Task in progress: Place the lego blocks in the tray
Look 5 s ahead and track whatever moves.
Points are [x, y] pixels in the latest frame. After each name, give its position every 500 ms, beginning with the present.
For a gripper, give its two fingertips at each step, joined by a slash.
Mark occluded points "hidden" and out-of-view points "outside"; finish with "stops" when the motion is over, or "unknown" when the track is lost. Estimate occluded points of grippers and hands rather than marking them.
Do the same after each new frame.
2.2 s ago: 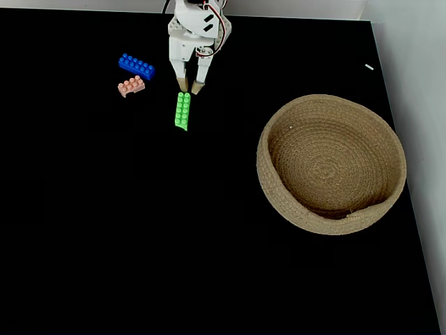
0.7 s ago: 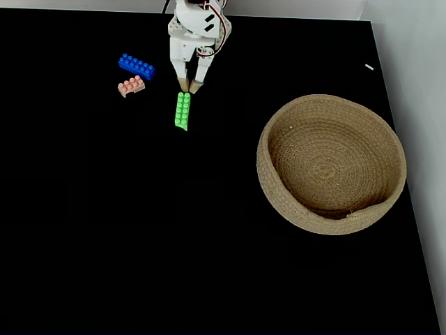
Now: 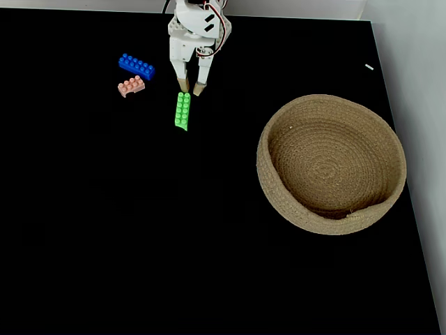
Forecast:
green lego block: [183, 111] [183, 111] [183, 111] [183, 111] [181, 112] [183, 114] [237, 111] [302, 136] [339, 169] stops
white robot gripper: [186, 92]/[196, 95] [183, 91]/[217, 94] [178, 83]/[214, 88] [168, 95]/[203, 99] [170, 107]/[194, 111] [174, 113]/[193, 116] [226, 112]/[247, 111] [279, 117]/[313, 105] [281, 116]/[331, 98] [160, 83]/[207, 82] [128, 74]/[170, 71]

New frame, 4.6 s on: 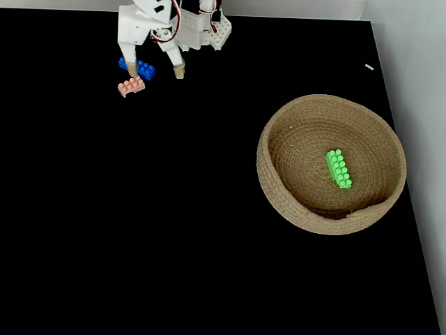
blue lego block: [137, 66] [137, 66] [137, 66] [137, 66] [137, 66] [135, 68] [129, 75] [153, 85] [223, 112] [254, 130] [285, 148]
pink lego block: [131, 86] [131, 86] [131, 86] [131, 86] [131, 86] [128, 88] [117, 98] stops
white robot gripper: [135, 77]/[180, 78] [126, 74]/[168, 69] [122, 70]/[161, 62] [124, 69]/[161, 59] [123, 72]/[158, 64] [121, 75]/[151, 70] [122, 79]/[138, 80] [145, 90]/[163, 91] [213, 115]/[235, 115] [190, 114]/[219, 117] [166, 114]/[203, 119]

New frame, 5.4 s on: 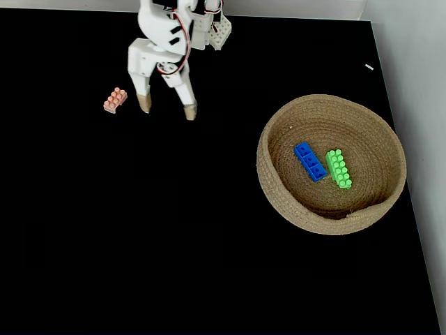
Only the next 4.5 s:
pink lego block: [115, 100] [115, 100] [115, 100] [114, 100] [114, 104] [142, 115] [246, 126] [292, 141] [280, 169] [280, 169]
white robot gripper: [148, 113]/[190, 120] [116, 89]/[153, 102] [105, 88]/[139, 100] [103, 96]/[127, 107] [106, 105]/[123, 113] [134, 118]/[152, 124] [237, 133]/[258, 130] [272, 128]/[290, 123] [228, 119]/[240, 118] [191, 104]/[198, 103]

